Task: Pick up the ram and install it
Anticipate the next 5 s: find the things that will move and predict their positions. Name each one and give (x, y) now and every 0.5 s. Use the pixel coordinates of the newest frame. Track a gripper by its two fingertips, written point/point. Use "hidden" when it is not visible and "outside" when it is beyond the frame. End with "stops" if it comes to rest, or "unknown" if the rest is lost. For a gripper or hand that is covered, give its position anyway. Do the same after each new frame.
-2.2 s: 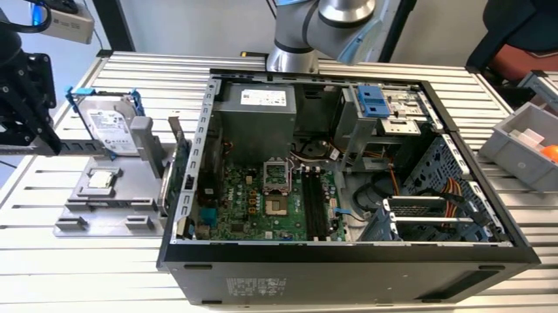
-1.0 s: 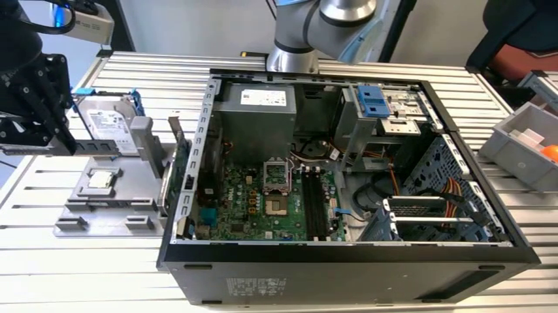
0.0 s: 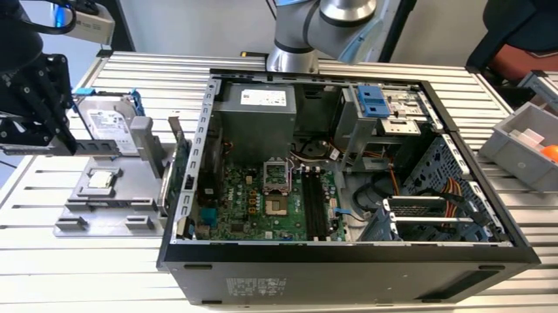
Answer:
RAM stick: (61, 148) (65, 148) (72, 148) (79, 148) (85, 148) (92, 148) (99, 148) (105, 148) (109, 148) (114, 148) (118, 149)
gripper: (68, 149)/(68, 149) (71, 149)/(71, 149) (78, 149)/(78, 149) (85, 149)/(85, 149) (92, 149)/(92, 149) (98, 149)/(98, 149) (104, 150)/(104, 150) (111, 150)/(111, 150) (116, 150)/(116, 150) (122, 150)/(122, 150) (127, 150)/(127, 150)

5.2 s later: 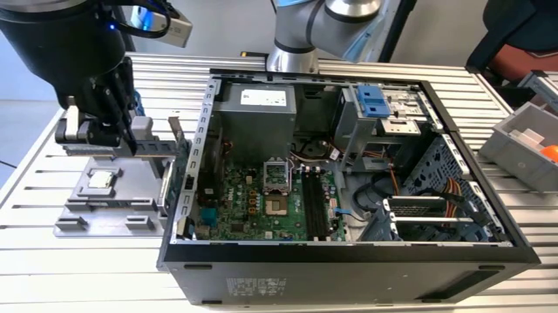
RAM stick: (120, 149) (125, 149) (129, 149) (134, 149) (139, 148) (144, 148) (150, 148) (156, 148) (161, 147) (167, 147) (172, 146)
gripper: (128, 150)/(128, 150) (132, 150)/(132, 150) (136, 150)/(136, 150) (141, 150)/(141, 150) (147, 150)/(147, 150) (153, 150)/(153, 150) (158, 150)/(158, 150) (164, 149)/(164, 149) (170, 149)/(170, 149) (176, 148)/(176, 148) (182, 148)/(182, 148)

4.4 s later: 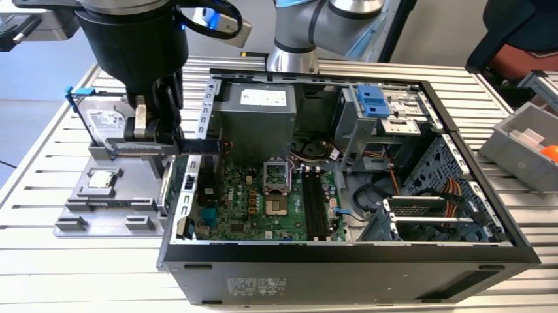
RAM stick: (166, 147) (171, 146) (177, 146) (183, 145) (189, 145) (196, 144) (202, 144) (208, 144) (214, 143) (221, 143) (227, 142)
gripper: (175, 149)/(175, 149) (181, 148)/(181, 148) (187, 148)/(187, 148) (192, 147)/(192, 147) (198, 147)/(198, 147) (204, 146)/(204, 146) (210, 146)/(210, 146) (216, 145)/(216, 145) (222, 145)/(222, 145) (228, 144)/(228, 144) (234, 144)/(234, 144)

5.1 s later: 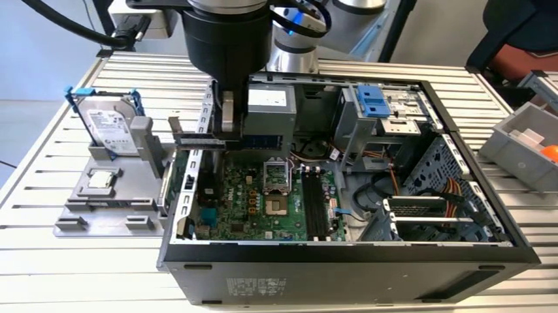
RAM stick: (228, 142) (233, 141) (238, 141) (244, 140) (250, 140) (256, 139) (261, 139) (266, 139) (271, 138) (277, 138) (282, 138)
gripper: (235, 144)/(235, 144) (241, 144)/(241, 144) (247, 143)/(247, 143) (253, 143)/(253, 143) (258, 143)/(258, 143) (263, 143)/(263, 143) (268, 142)/(268, 142) (273, 142)/(273, 142) (279, 142)/(279, 142) (284, 141)/(284, 141) (289, 141)/(289, 141)

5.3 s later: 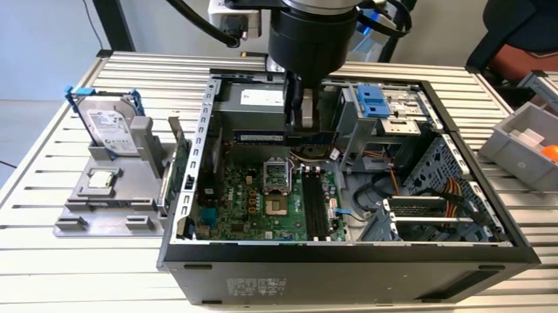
RAM stick: (285, 137) (290, 137) (296, 137) (301, 137) (306, 136) (311, 136) (315, 136) (320, 136) (324, 136) (327, 135) (331, 135)
gripper: (292, 141)/(292, 141) (297, 141)/(297, 141) (302, 140)/(302, 140) (306, 140)/(306, 140) (311, 139)/(311, 139) (316, 139)/(316, 139) (320, 139)/(320, 139) (325, 138)/(325, 138) (329, 138)/(329, 138) (332, 138)/(332, 138) (336, 138)/(336, 138)

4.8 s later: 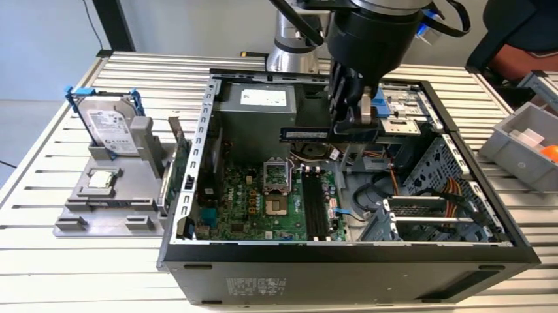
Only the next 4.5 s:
RAM stick: (330, 135) (334, 135) (338, 135) (342, 134) (346, 134) (349, 134) (353, 133) stops
gripper: (334, 138)/(334, 138) (338, 138)/(338, 138) (342, 137)/(342, 137) (346, 137)/(346, 137) (349, 137)/(349, 137) (353, 137)/(353, 137) (356, 137)/(356, 137) stops

